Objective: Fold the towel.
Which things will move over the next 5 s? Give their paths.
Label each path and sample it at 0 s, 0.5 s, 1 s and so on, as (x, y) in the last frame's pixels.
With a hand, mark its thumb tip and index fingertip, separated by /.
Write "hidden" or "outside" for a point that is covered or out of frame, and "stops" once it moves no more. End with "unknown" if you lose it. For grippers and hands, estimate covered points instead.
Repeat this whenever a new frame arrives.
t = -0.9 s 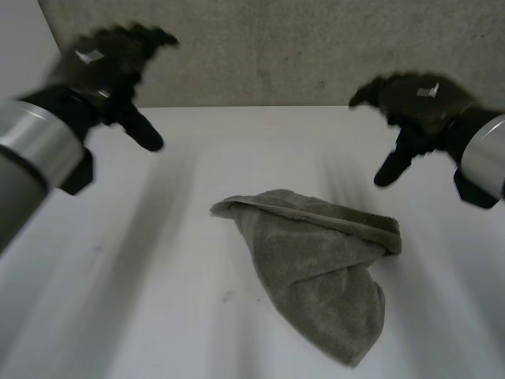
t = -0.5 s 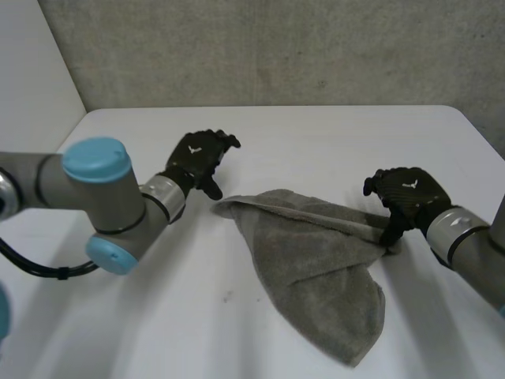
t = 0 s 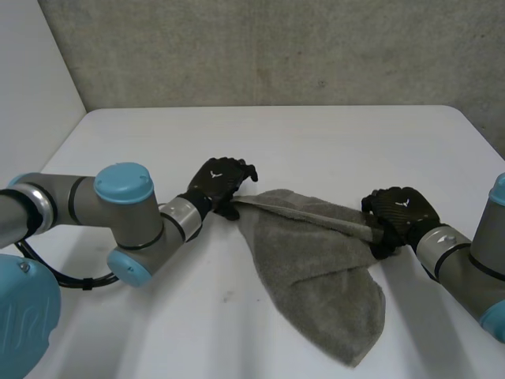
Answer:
gray towel: (314, 262) (315, 261) (304, 51) (304, 212) (285, 208) (273, 208) (268, 210) (262, 208) (275, 187) (280, 231) (267, 140)
left robot hand: (235, 217)/(256, 179) (235, 208)/(248, 190) (181, 16)/(188, 2) (178, 240)/(193, 220) (133, 217)/(146, 196) (110, 209)/(120, 188) (109, 211)/(119, 192) (112, 216)/(124, 197) (73, 182)/(87, 160) (109, 199)/(121, 180) (107, 133)/(117, 114)
right robot hand: (376, 253)/(365, 210) (376, 235)/(368, 208) (388, 41)/(382, 16) (343, 277)/(314, 231) (398, 250)/(365, 207) (406, 246)/(376, 211) (392, 242)/(369, 215) (384, 202)/(370, 183) (479, 153)/(466, 131) (458, 188)/(441, 171) (442, 129)/(430, 108)

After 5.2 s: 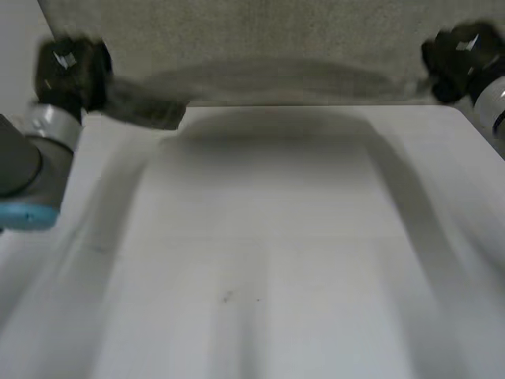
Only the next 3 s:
gray towel: (260, 88) (276, 210) (282, 231) (284, 221) (284, 221) (284, 220) (328, 228)
left robot hand: (101, 97)/(109, 77) (109, 250)/(123, 232) (125, 212)/(140, 189) (153, 192)/(173, 150) (142, 200)/(170, 133) (151, 212)/(170, 141) (151, 213)/(169, 140)
right robot hand: (440, 94)/(430, 71) (450, 257)/(429, 241) (451, 220)/(436, 201) (433, 210)/(413, 163) (443, 227)/(419, 169) (445, 241)/(434, 217) outside

